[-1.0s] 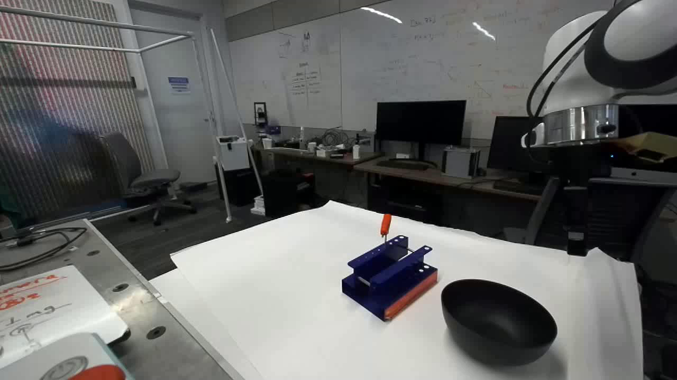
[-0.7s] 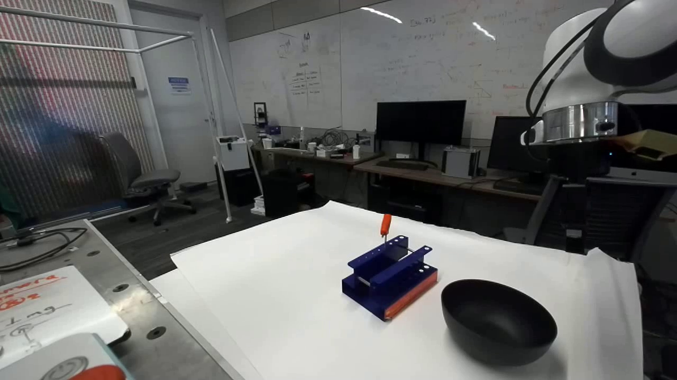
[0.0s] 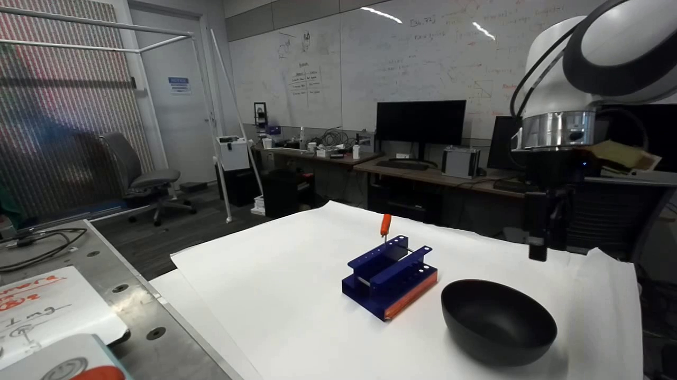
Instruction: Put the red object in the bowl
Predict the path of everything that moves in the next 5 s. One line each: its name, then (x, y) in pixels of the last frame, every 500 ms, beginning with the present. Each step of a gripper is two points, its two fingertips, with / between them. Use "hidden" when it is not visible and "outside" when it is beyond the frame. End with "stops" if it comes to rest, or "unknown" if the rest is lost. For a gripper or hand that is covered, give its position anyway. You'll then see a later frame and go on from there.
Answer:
red T-handle hex key: (385, 237) (385, 237) (385, 237) (385, 237) (386, 232) (388, 218) (390, 204) (428, 223) (465, 242) (480, 259) (480, 274)
gripper: (559, 250)/(541, 261) (466, 254)/(424, 261) (422, 231)/(376, 233) (409, 227)/(368, 228) (398, 238)/(374, 239) (388, 237)/(380, 237) (394, 209)/(388, 209) (445, 167)/(437, 168) (477, 233)/(470, 235) (493, 271)/(487, 273) (509, 295)/(494, 299)

